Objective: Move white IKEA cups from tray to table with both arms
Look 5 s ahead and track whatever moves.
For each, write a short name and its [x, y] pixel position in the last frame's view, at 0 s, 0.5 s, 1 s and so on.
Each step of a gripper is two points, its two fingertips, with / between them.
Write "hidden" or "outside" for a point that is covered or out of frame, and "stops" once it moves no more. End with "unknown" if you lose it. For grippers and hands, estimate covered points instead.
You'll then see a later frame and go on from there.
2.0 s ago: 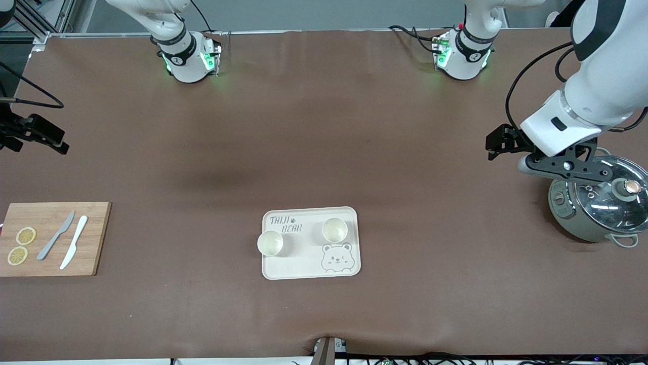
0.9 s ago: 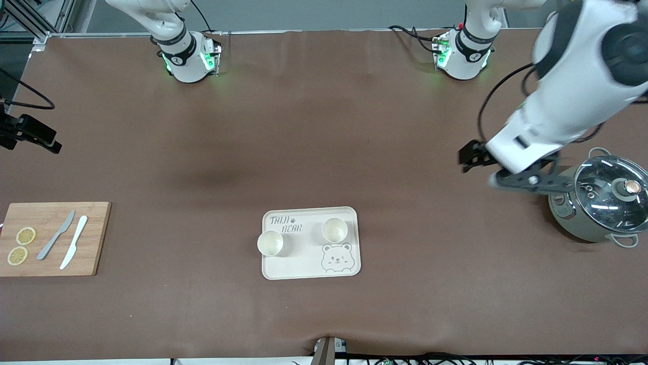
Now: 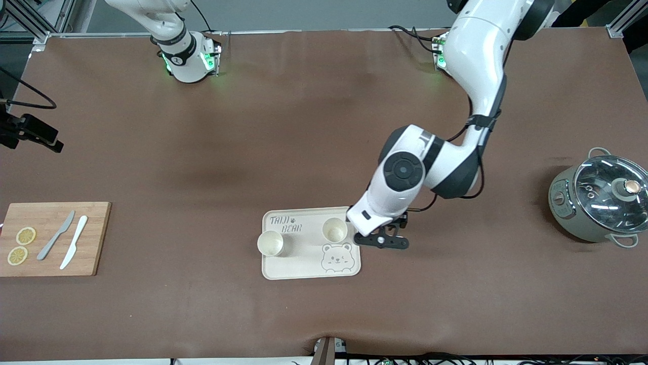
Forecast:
white cup: [335, 230] [335, 230] [335, 230] [335, 230] [335, 230] [378, 207] [421, 184] [445, 172] stops
white cup: [271, 243] [271, 243] [271, 243] [271, 243] [271, 243] [271, 243] [271, 243] [271, 243] [271, 244] [271, 244] [247, 249]
robot's left gripper: [356, 223]/[388, 227] [339, 228]/[368, 232] [336, 228]/[364, 232] [338, 228]/[358, 229] [344, 230]/[345, 230] [372, 216]/[373, 216] [437, 185]/[439, 185] [456, 174]/[457, 174] [450, 175]/[451, 175] [445, 178]/[451, 179] [442, 176]/[468, 181]
robot's right gripper: [19, 145]/[60, 149] [18, 145]/[59, 148] [45, 156]/[84, 158] [98, 185]/[132, 185] [165, 210]/[196, 213] [204, 231]/[233, 237] [231, 240]/[259, 246] [241, 239]/[269, 244] [250, 241]/[272, 244] [262, 244]/[263, 244] [256, 248]/[256, 248]

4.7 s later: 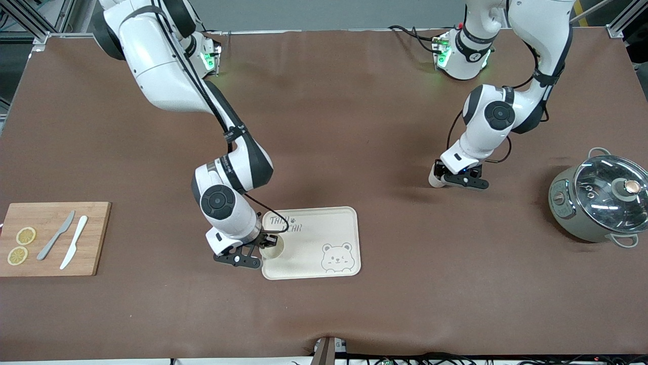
white cup: [271, 244] [230, 253] [188, 262] [146, 271] [143, 268] [140, 265] stops
robot's left gripper: [440, 180]/[455, 183] [448, 172]/[478, 177] [463, 191]/[496, 195] [485, 198]/[522, 201] [516, 174]/[557, 179] [524, 147]/[568, 152] [519, 145]/[563, 151] [519, 145]/[565, 152] [515, 137]/[559, 145] stops
robot's right gripper: [263, 245]/[263, 245] [236, 256]/[237, 256] [180, 271]/[181, 271] [133, 273]/[134, 272] [123, 269]/[124, 269] [128, 266]/[129, 266] [122, 266]/[136, 265] [98, 268]/[127, 265] [64, 249]/[98, 245] [21, 211]/[60, 210] [6, 167]/[46, 169]

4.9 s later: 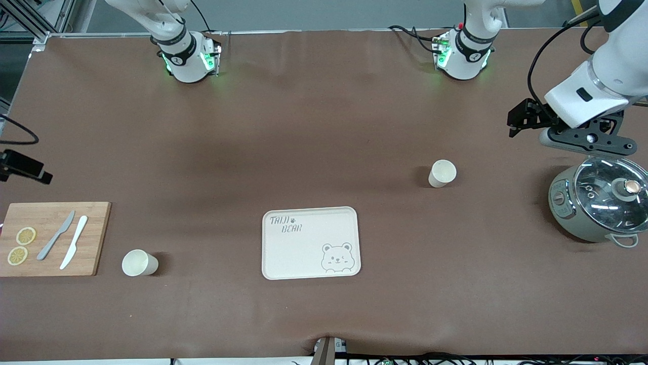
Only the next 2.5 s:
robot's right gripper: [10, 178]/[49, 180] [1, 146]/[42, 148] [14, 137]/[54, 140] stops

